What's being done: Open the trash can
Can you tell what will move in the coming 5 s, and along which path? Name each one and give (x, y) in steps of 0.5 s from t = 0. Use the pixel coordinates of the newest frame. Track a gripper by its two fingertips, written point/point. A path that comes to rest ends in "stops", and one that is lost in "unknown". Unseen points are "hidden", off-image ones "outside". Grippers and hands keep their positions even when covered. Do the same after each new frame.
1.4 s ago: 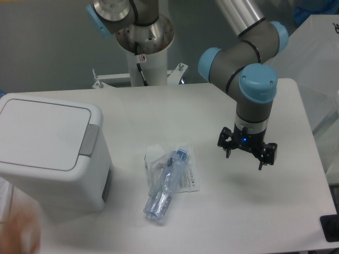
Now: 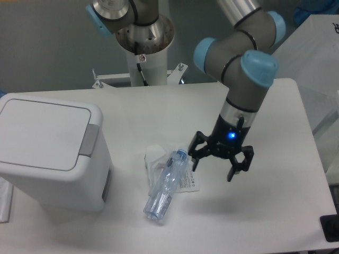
white trash can lid: (43, 134) (43, 134) (43, 134) (43, 134) (43, 134) (43, 134) (43, 134) (26, 120) (3, 110) (2, 114) (2, 114)
gripper: (228, 182)/(195, 172) (191, 173)/(155, 159) (156, 166)/(119, 148) (131, 163)/(94, 143) (129, 161)/(93, 143) (128, 160)/(92, 142) (127, 161)/(91, 142) (127, 161)/(92, 142) (127, 161)/(92, 143) (133, 159)/(97, 140) (200, 168)/(163, 158)

